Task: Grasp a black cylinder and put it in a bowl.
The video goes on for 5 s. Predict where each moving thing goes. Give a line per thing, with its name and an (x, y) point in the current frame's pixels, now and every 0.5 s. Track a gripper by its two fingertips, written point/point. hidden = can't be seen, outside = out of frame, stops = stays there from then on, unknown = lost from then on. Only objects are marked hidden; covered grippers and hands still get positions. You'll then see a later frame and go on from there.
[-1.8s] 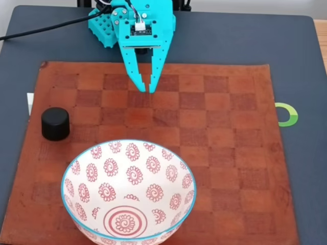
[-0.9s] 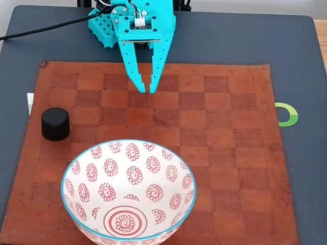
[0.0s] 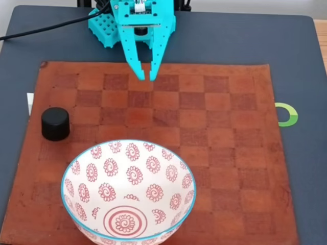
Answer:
black cylinder: (56, 124) (56, 124) (56, 124) (56, 124) (56, 124) (56, 124) (56, 124) (56, 124) (59, 124) (61, 124) (72, 110)
turquoise gripper: (143, 80)/(152, 80) (121, 68)/(153, 66) (100, 83)/(132, 82) (78, 99)/(110, 98) (55, 109)/(91, 109) (36, 113)/(80, 114) (30, 121)/(75, 121) (30, 125)/(75, 125) (39, 126)/(75, 125) (44, 126)/(74, 125) (54, 113)/(86, 111)

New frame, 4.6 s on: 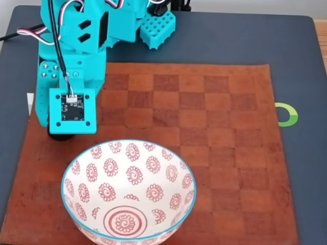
black cylinder: (61, 124) (74, 107) (87, 90) (100, 72) (112, 123) (124, 174) (137, 214) (130, 217) (134, 216) stops
turquoise gripper: (44, 127)/(74, 125) (57, 110)/(89, 108) (69, 94)/(104, 90) (82, 77)/(119, 73) (88, 110)/(128, 103) (94, 142)/(138, 133) (99, 167)/(143, 156) (119, 135)/(128, 135) (118, 72)/(128, 74) (140, 55)/(148, 56) (143, 59)/(151, 60)

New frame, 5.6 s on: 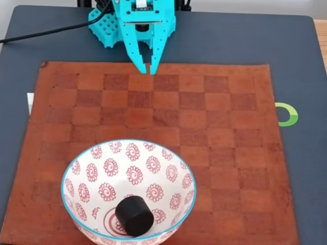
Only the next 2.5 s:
turquoise gripper: (144, 73)/(152, 75) (144, 77)/(152, 78) (150, 93)/(158, 94) stops

